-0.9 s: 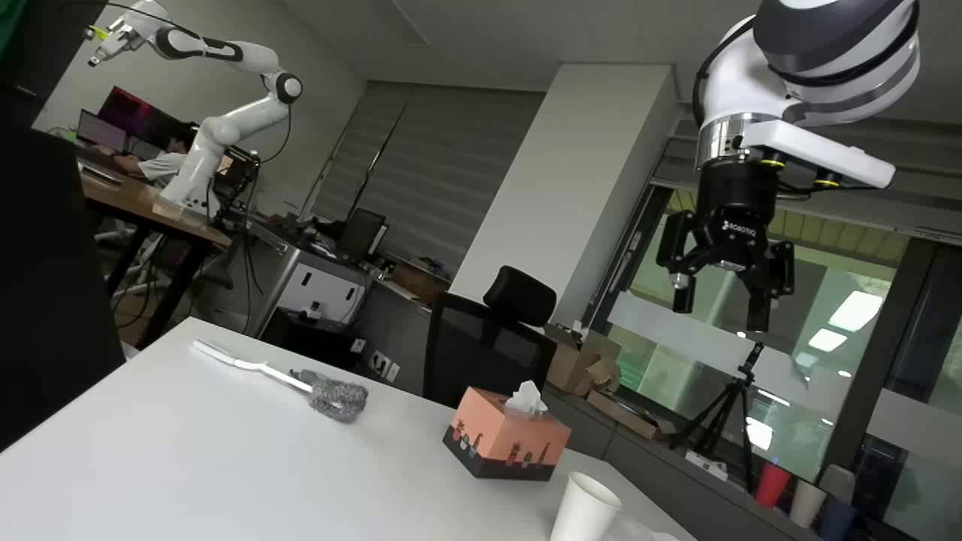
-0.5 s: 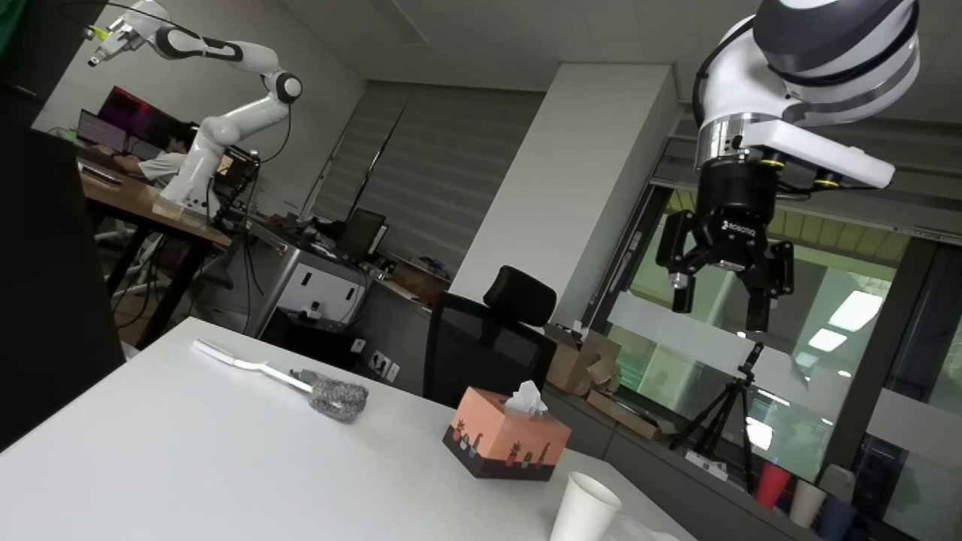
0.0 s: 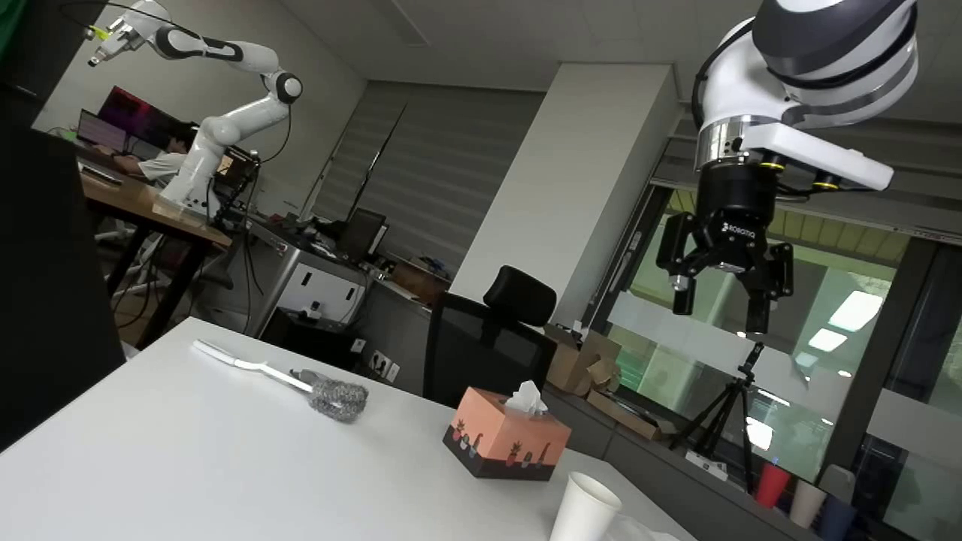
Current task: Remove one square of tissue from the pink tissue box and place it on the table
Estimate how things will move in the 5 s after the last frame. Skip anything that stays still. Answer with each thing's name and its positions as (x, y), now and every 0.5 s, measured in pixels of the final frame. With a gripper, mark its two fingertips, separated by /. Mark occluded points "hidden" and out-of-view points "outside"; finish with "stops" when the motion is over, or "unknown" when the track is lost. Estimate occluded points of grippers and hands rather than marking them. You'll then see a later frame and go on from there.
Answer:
gripper: (751, 330)/(685, 313) (701, 359)/(658, 357) (645, 377)/(615, 379) (625, 367)/(609, 374) (625, 367)/(610, 374) (620, 366)/(605, 375) (606, 369)/(606, 385) (577, 366)/(593, 383) (564, 365)/(585, 383) (564, 365)/(586, 383) (525, 377)/(550, 396)

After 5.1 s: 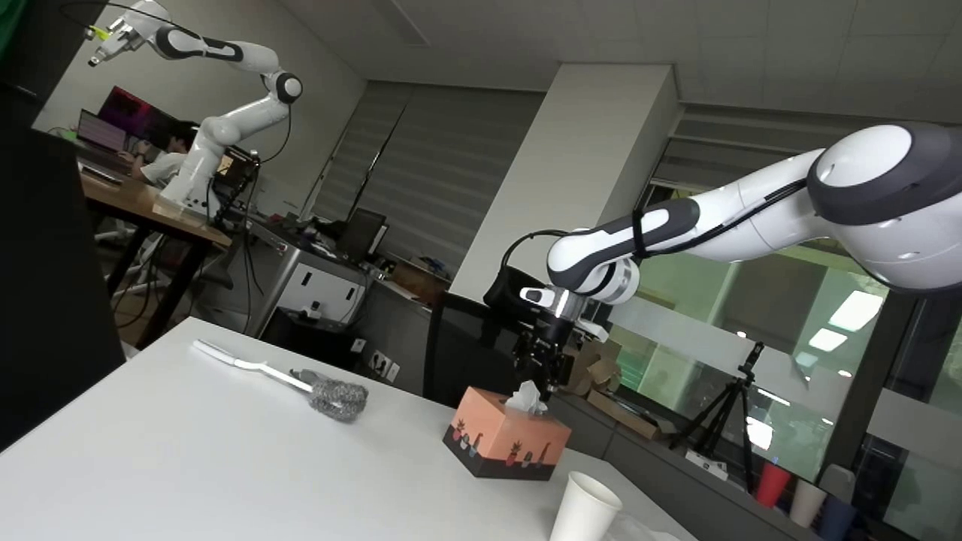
white tissue: (525, 401) (525, 404) (525, 401) (526, 397) (530, 388) (553, 364) (605, 357) (651, 412) (658, 486) (646, 516) (637, 527)
gripper: (518, 380)/(544, 400) (502, 400)/(521, 413) (506, 400)/(511, 403) (515, 394)/(515, 394) (528, 362)/(529, 362) (566, 322)/(566, 322) (620, 303)/(620, 303) (664, 358)/(665, 358) (660, 457)/(661, 457) (633, 483)/(634, 483) (605, 457)/(617, 461)

